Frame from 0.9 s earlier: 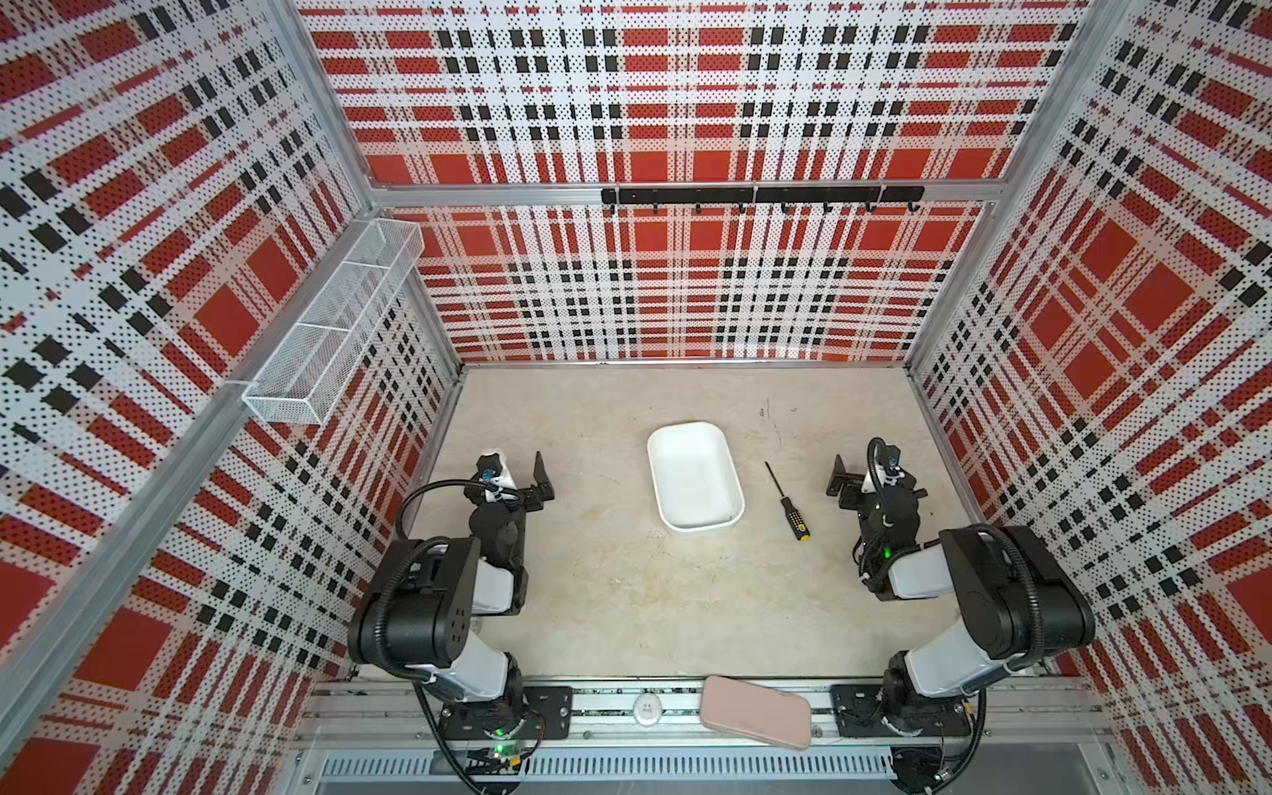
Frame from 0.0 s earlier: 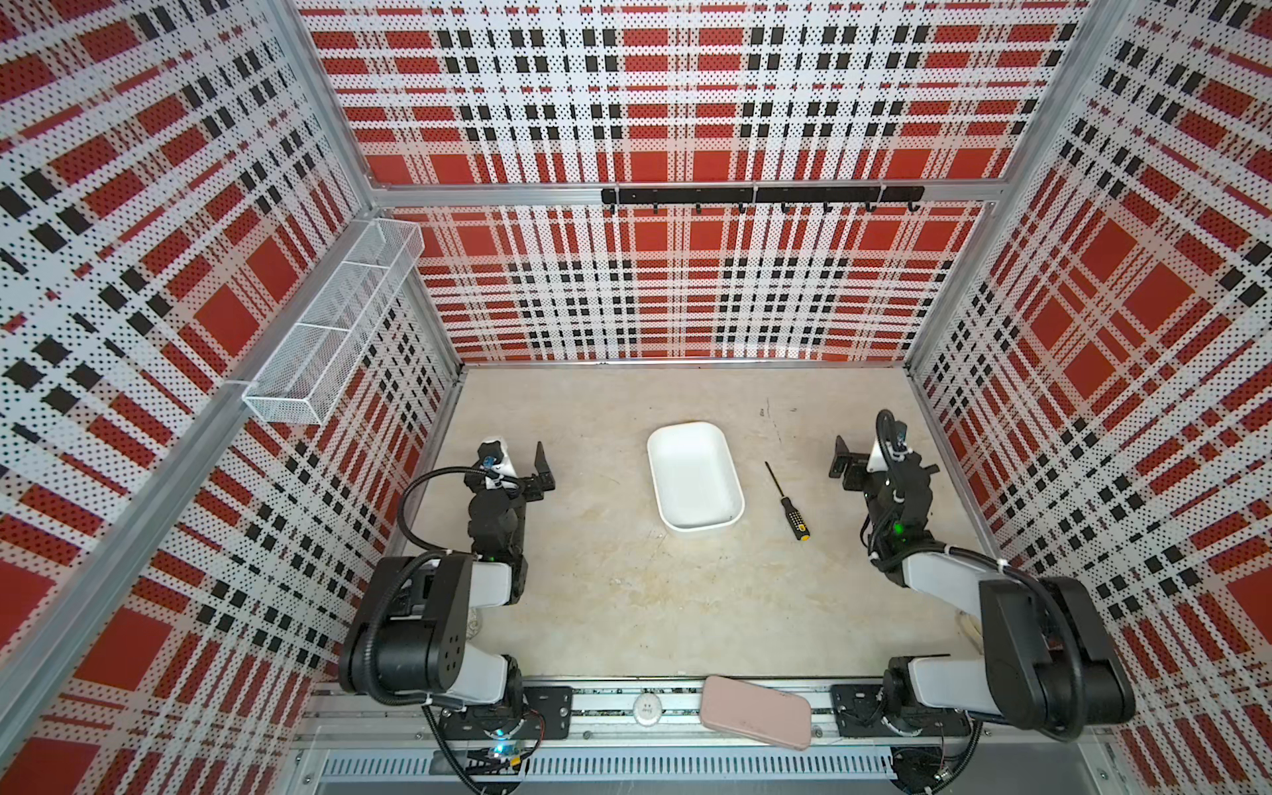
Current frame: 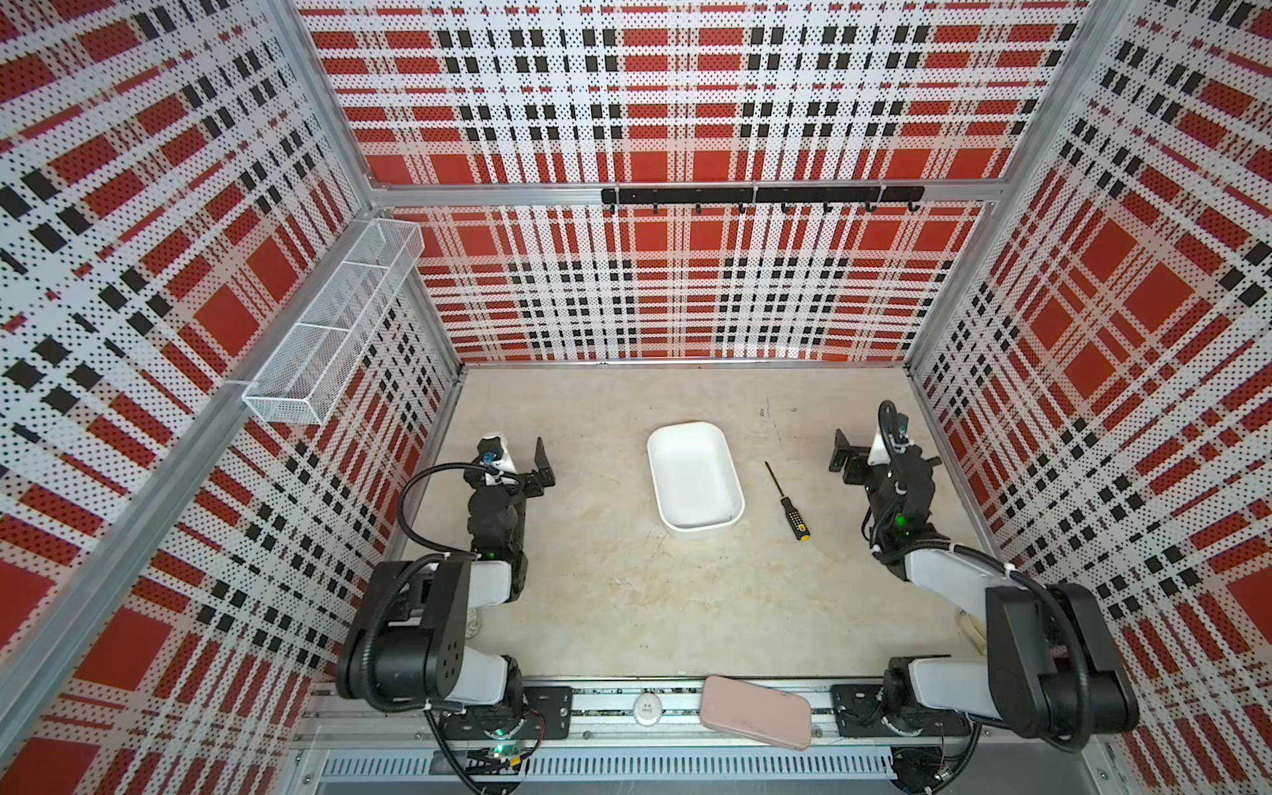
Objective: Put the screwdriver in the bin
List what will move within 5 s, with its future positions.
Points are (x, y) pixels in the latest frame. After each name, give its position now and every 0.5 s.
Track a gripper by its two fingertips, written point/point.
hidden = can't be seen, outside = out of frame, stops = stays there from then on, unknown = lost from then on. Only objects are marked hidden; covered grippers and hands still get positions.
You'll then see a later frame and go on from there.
black and yellow screwdriver: (787, 501) (787, 501) (787, 501) (788, 501) (787, 492) (735, 448) (697, 457) (694, 479) stops
left gripper: (539, 437)/(499, 437) (592, 423)/(554, 413) (620, 455)/(584, 443) (620, 455)/(584, 443) (620, 455)/(584, 443) (621, 451)/(586, 439) (618, 448)/(582, 436) (616, 447)/(580, 435) (613, 446)/(577, 434) (599, 440)/(562, 428) (568, 441)/(528, 434)
right gripper: (837, 429)/(878, 427) (793, 467)/(825, 457) (771, 511)/(797, 501) (783, 515)/(800, 509) (786, 508)/(798, 505) (732, 469)/(744, 467) (692, 478)/(705, 476) (687, 499)/(701, 497) (687, 499)/(711, 497) (706, 479)/(728, 477) (815, 470)/(841, 470)

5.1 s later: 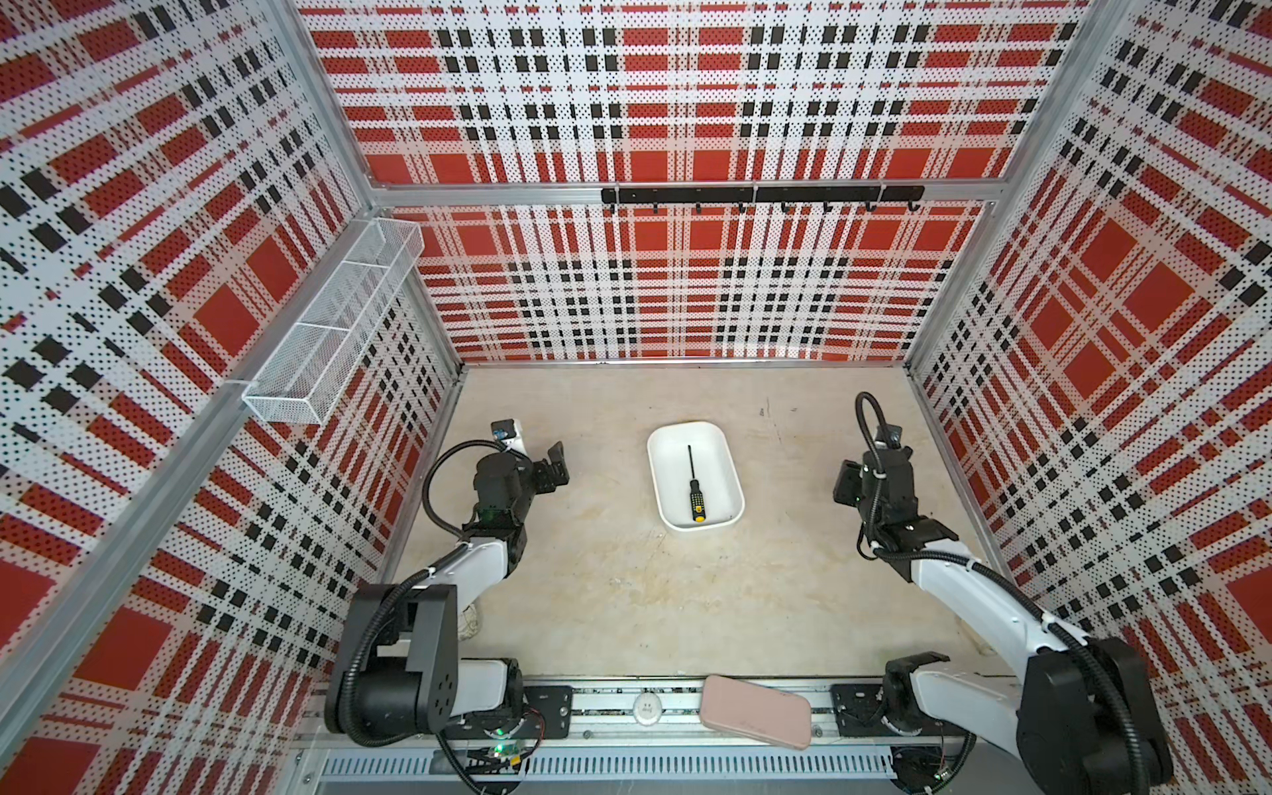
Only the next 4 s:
left gripper: (560, 441)/(521, 435) (547, 453)/(507, 449) (544, 456)/(502, 455) stops
right gripper: (841, 469)/(869, 469) (865, 469)/(894, 469) (867, 462)/(901, 462) (857, 457)/(896, 457) (840, 453)/(882, 453) stops

